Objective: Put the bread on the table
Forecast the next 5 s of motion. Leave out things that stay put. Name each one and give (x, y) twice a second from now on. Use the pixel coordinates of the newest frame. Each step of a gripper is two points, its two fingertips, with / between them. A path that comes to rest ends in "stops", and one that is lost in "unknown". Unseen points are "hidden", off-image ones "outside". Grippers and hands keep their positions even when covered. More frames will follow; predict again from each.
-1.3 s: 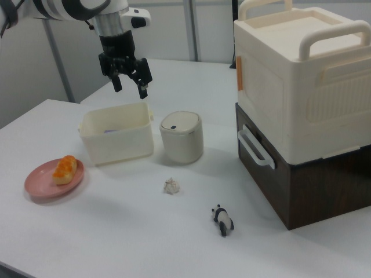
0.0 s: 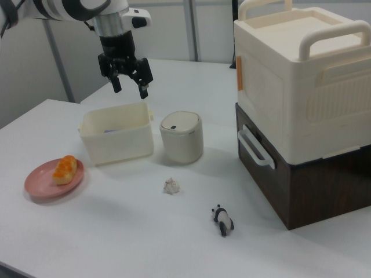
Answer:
bread loaf: (65, 170) (65, 170) (65, 170) (65, 170) (65, 170) (65, 170) (65, 170) (65, 170) (65, 170) (64, 170) (70, 162)
gripper: (144, 97)/(120, 92) (144, 99)/(120, 94) (140, 103)/(115, 98) (141, 104)/(116, 99) (130, 110)/(105, 107) (102, 138)/(77, 140) (77, 159)/(53, 164) (76, 160)/(54, 164) (66, 169)/(46, 174) (71, 172)/(51, 177) (66, 175)/(63, 176)

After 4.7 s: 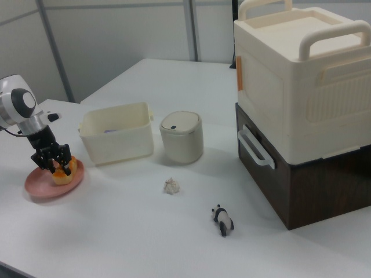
bread loaf: (64, 170) (73, 156) (82, 141) (92, 135) (105, 152) (118, 169) (120, 180) (115, 184) stops
gripper: (69, 175)/(58, 178) (67, 169)/(65, 169) (59, 138)/(56, 139) (101, 136)/(98, 137) (132, 168)/(130, 169) (131, 184)/(129, 185) (121, 181)/(116, 183) (131, 171)/(107, 178) (140, 135)/(115, 140) (148, 115)/(122, 113) (149, 108)/(124, 102)

